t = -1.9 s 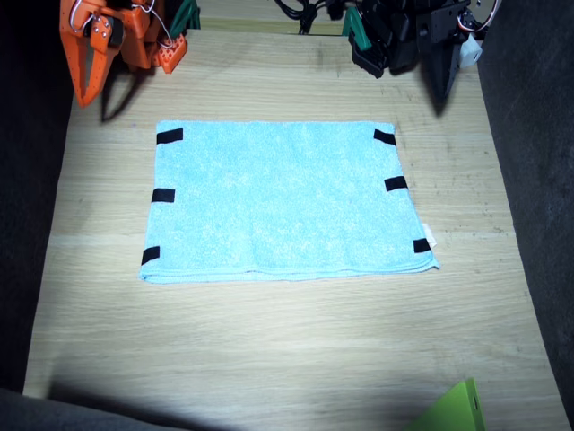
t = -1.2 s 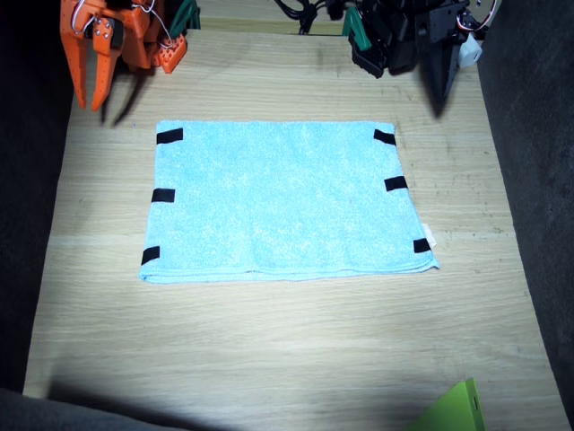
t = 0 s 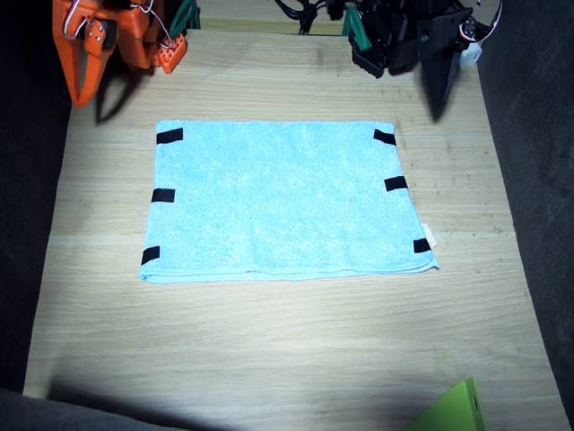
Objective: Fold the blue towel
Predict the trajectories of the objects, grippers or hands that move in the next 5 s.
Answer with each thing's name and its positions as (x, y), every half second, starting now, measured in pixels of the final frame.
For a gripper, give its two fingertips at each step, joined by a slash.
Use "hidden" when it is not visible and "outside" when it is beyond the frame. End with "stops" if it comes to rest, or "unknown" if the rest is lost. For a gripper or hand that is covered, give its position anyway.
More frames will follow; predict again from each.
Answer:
left orange gripper: (77, 106)/(82, 106) (103, 126)/(120, 126) (133, 143)/(158, 139) (140, 149)/(166, 145) (147, 156)/(173, 151) (141, 153)/(168, 149) (135, 155)/(163, 152) (138, 164)/(163, 162) (137, 150)/(161, 150) (143, 150)/(168, 148) (148, 150)/(175, 147)
right black gripper: (435, 117)/(439, 116) (437, 125)/(440, 124) (430, 136)/(438, 136) stops

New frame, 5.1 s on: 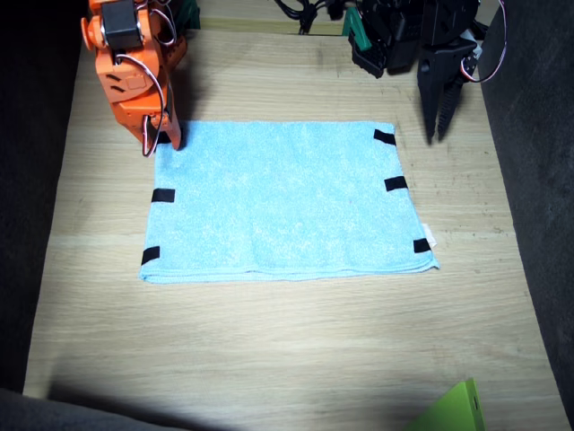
blue towel with black tape marks: (283, 200) (283, 200) (279, 198) (284, 197) (286, 197) (292, 197) (292, 196) (298, 195) (304, 191) (312, 190) (312, 189)
left orange gripper: (150, 151)/(177, 149) (155, 156)/(178, 154) (161, 154)/(170, 153) (174, 136)/(184, 133) (181, 126)/(191, 124) (205, 126)/(214, 120) (205, 123)/(215, 119) (218, 114)/(227, 108) (243, 101)/(251, 95) (251, 108)/(257, 102) (251, 102)/(257, 96)

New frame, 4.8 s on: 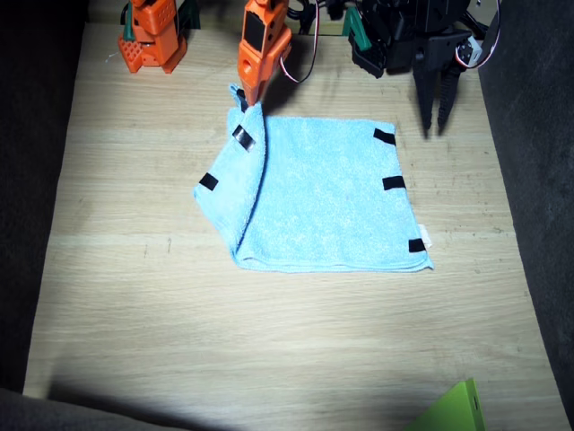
blue towel with black tape marks: (312, 189) (311, 188) (312, 189) (314, 189) (313, 185) (311, 179) stops
left orange gripper: (251, 105)/(257, 100) (251, 97)/(257, 92) (259, 107)/(264, 101) (265, 124)/(270, 117) (272, 124)/(278, 116) (279, 108)/(285, 98) (285, 91)/(290, 78) (276, 92)/(280, 76) (240, 126)/(255, 108) (240, 127)/(254, 110) (235, 123)/(250, 105)
right black gripper: (426, 131)/(441, 129) (426, 131)/(441, 129) (426, 130)/(442, 128) (426, 128)/(442, 126) (424, 129)/(440, 127) (421, 134)/(437, 131) (419, 137)/(436, 136) (411, 141)/(432, 140) (389, 151)/(417, 151) (380, 148)/(408, 147) (378, 149)/(400, 148)

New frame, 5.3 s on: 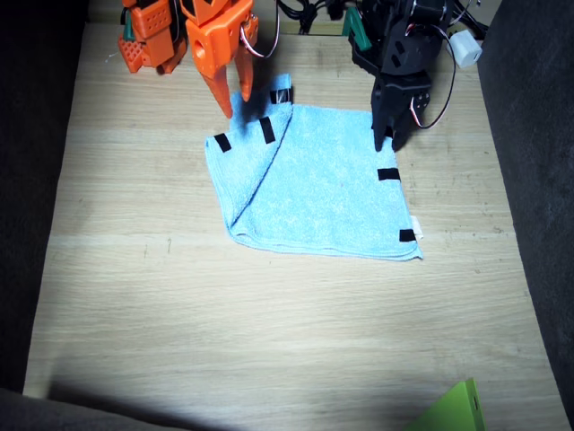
blue towel with black tape marks: (309, 175) (309, 175) (307, 175) (305, 176) (303, 178) (290, 177) (277, 174) (273, 176) stops
left orange gripper: (230, 118)/(246, 101) (221, 119)/(238, 103) (213, 109)/(231, 94) (205, 98)/(224, 84) (198, 120)/(216, 108) (191, 128)/(210, 119) (182, 131)/(201, 122) (174, 132)/(194, 124) (173, 137)/(193, 129) (179, 148)/(198, 140) (176, 143)/(193, 135)
right black gripper: (378, 151)/(396, 150) (385, 158)/(406, 154) (380, 158)/(396, 154) (373, 157)/(384, 154) (365, 151)/(375, 148) (338, 141)/(348, 141) (309, 138)/(317, 141) (280, 150)/(293, 162) (266, 148)/(286, 169) (257, 144)/(276, 166) (289, 163)/(307, 178)

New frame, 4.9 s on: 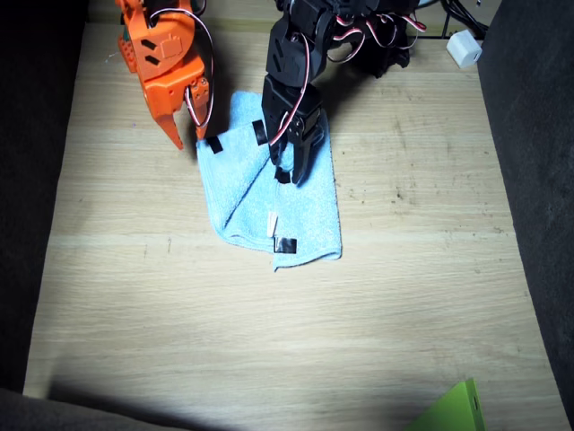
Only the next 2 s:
left orange gripper: (181, 148)/(200, 140) (143, 108)/(149, 102) (79, 66)/(83, 66) (66, 75)/(71, 73) (86, 111)/(91, 110)
right black gripper: (275, 165)/(295, 183) (374, 151)/(380, 148) (422, 128)/(425, 127) (432, 111)/(436, 110) (430, 106)/(434, 105)

